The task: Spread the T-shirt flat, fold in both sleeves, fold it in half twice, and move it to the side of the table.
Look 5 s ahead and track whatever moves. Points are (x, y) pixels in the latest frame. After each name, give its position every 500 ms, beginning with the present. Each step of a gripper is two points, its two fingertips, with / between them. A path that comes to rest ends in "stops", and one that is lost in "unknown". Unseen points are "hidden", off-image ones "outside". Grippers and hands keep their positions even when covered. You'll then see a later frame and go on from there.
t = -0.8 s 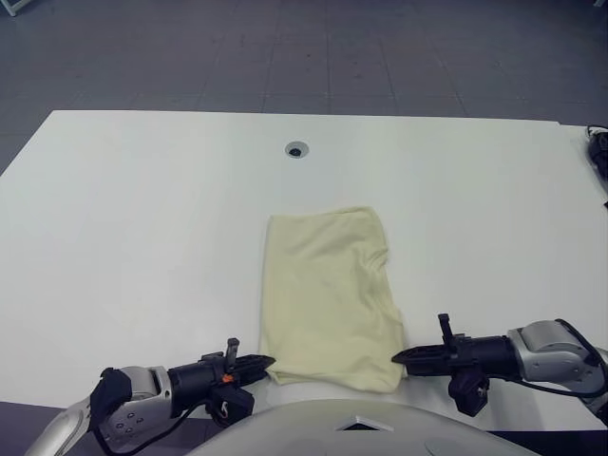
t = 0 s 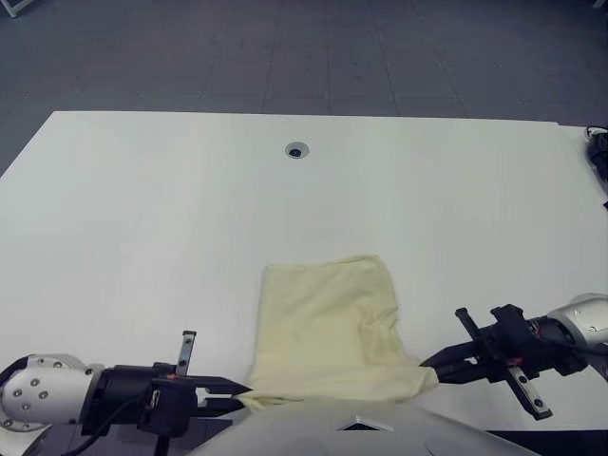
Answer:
pale yellow T-shirt: (333, 336) (332, 313) (331, 290) (329, 282) (326, 277) (355, 265) (440, 260) (499, 268) stops
left gripper: (253, 390)/(246, 405) (263, 324)/(258, 336) (273, 259)/(270, 268) (232, 204)/(252, 216) (178, 150)/(227, 167) (181, 159)/(241, 175) (183, 169)/(245, 185) (187, 175)/(252, 190) (190, 158)/(259, 172) (207, 172)/(269, 183) (214, 177)/(273, 183)
right gripper: (420, 365)/(427, 378) (408, 310)/(414, 321) (397, 254)/(401, 264) (363, 230)/(367, 254) (323, 214)/(327, 255) (344, 198)/(346, 243) (487, 199)/(444, 242) (589, 190)/(499, 224) (542, 117)/(455, 143) (474, 154)/(407, 163) (478, 180)/(416, 177)

